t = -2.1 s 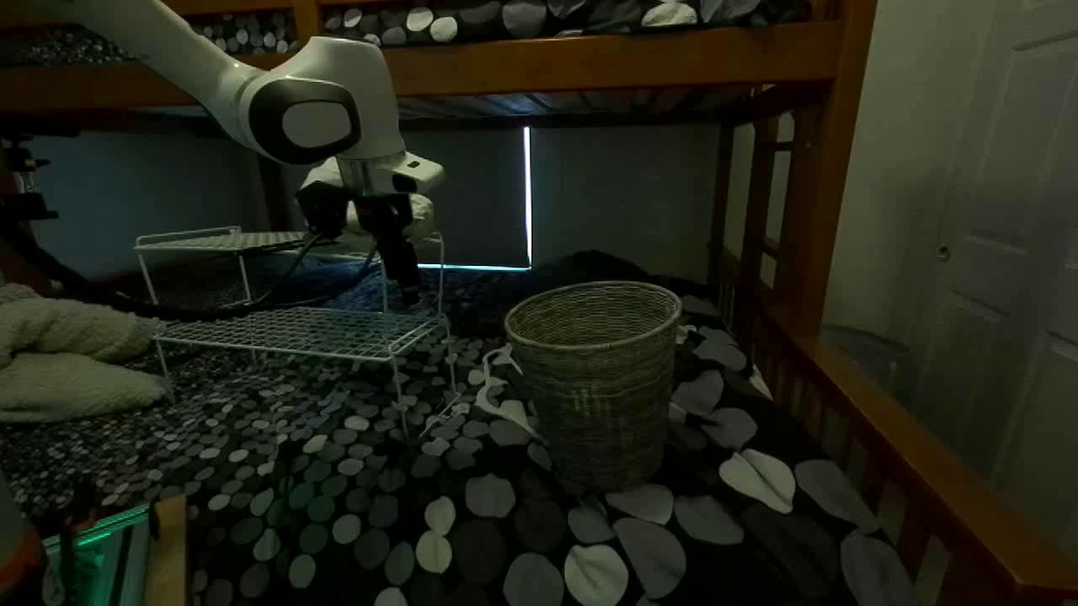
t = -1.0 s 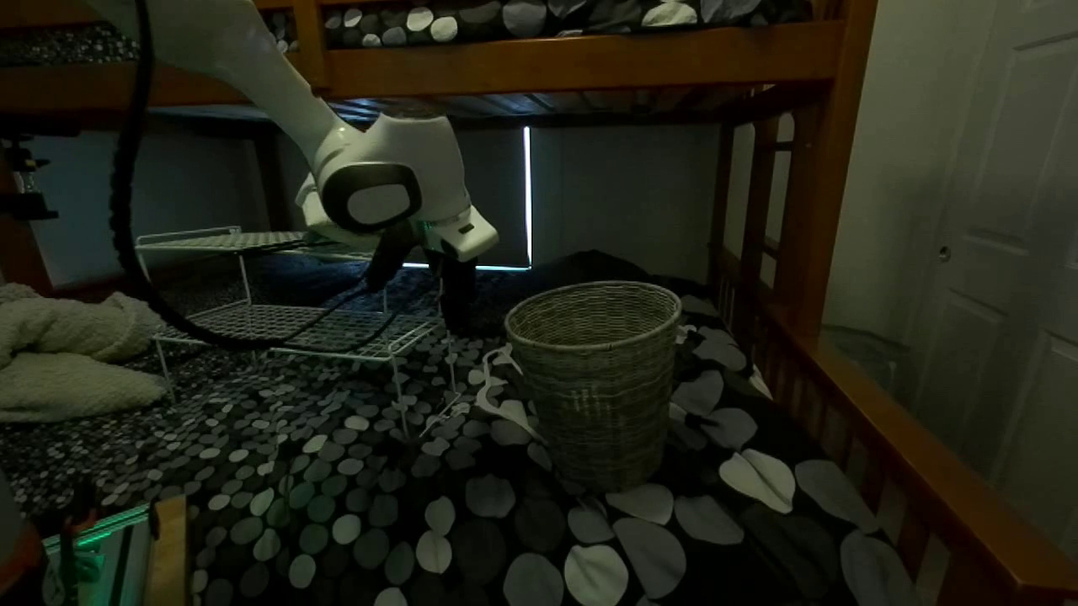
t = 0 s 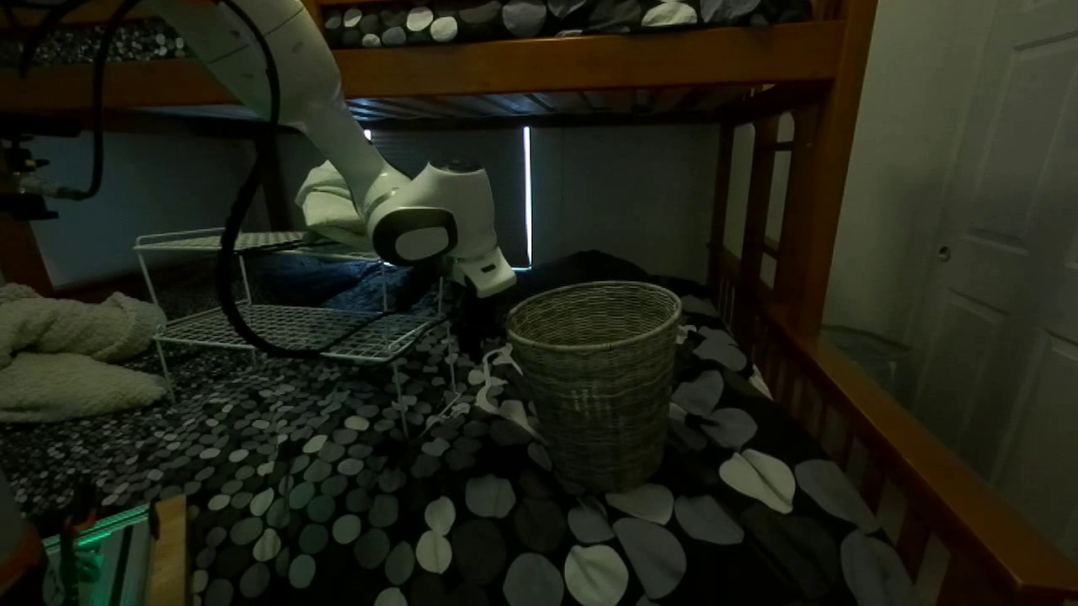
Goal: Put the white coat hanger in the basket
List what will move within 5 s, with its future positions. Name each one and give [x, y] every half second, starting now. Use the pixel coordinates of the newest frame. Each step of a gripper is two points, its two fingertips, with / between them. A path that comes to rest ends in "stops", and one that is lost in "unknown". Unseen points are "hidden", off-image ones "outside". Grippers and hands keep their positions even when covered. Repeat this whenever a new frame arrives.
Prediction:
gripper: [478, 358]/[489, 326] [492, 368]/[505, 340] [495, 366]/[508, 342] [509, 365]/[519, 339] [526, 345]/[534, 319] [530, 336]/[538, 311] [540, 330]/[547, 309] [532, 346]/[540, 328] [524, 360]/[535, 342] [522, 370]/[534, 354] [520, 392]/[535, 378]

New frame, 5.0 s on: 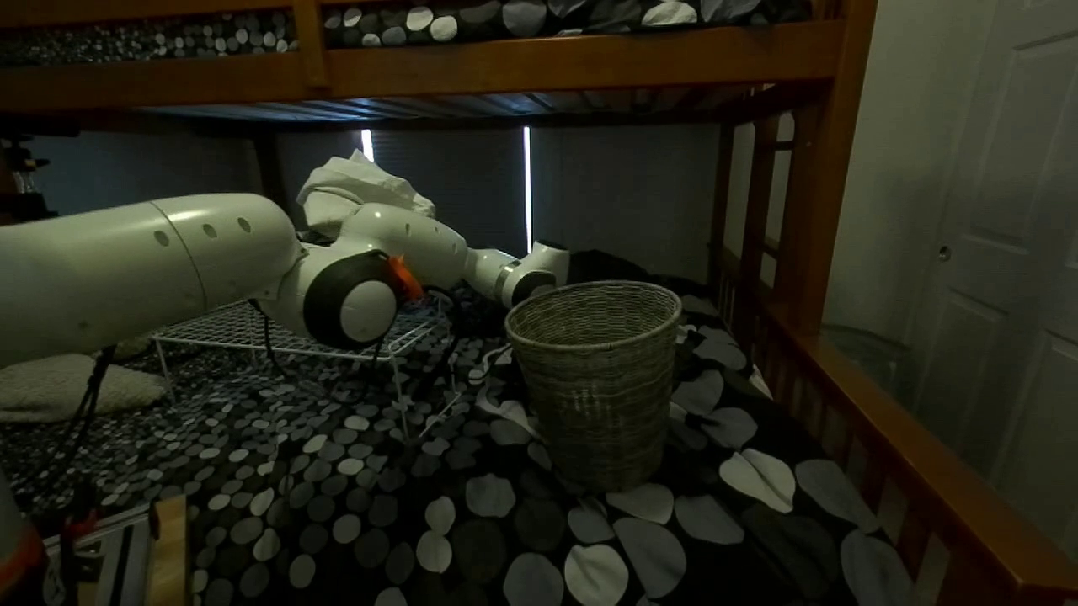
white coat hanger: [569, 380] [569, 380] [568, 379] [563, 349] [572, 317] [585, 284] [601, 254] [620, 245] [639, 234] [640, 212] [642, 195]
gripper: [520, 392]/[535, 378] [527, 394]/[538, 386] [533, 383]/[537, 380] [554, 338]/[557, 336] [556, 291]/[558, 288] [564, 250]/[566, 246] [585, 230]/[586, 226] [587, 225]/[587, 221] [632, 220]/[632, 215] [628, 203]/[628, 198] [627, 200]/[627, 195]

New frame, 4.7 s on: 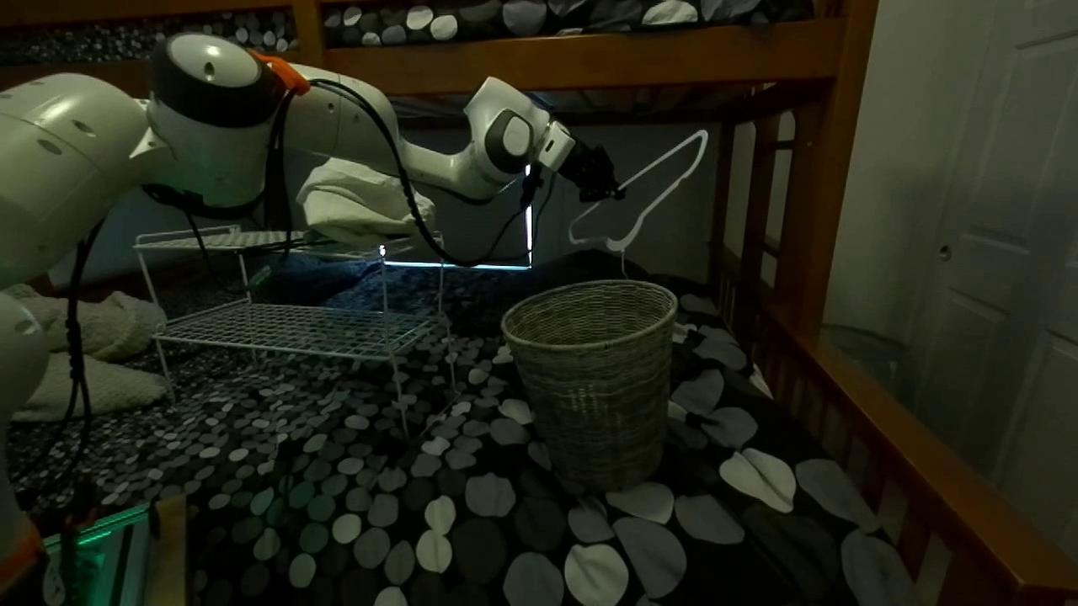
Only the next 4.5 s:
white coat hanger: [637, 200] [647, 190] [651, 173] [635, 143] [607, 119] [606, 123] [614, 138] [629, 180] [625, 255] [627, 318]
gripper: [622, 196]/[623, 192] [632, 193]/[632, 189] [642, 190]/[641, 186] [624, 159]/[624, 156] [615, 133]/[617, 130] [616, 144]/[617, 141] [617, 159]/[618, 156] [626, 211]/[627, 209] [612, 261]/[613, 259] [597, 283]/[606, 276]

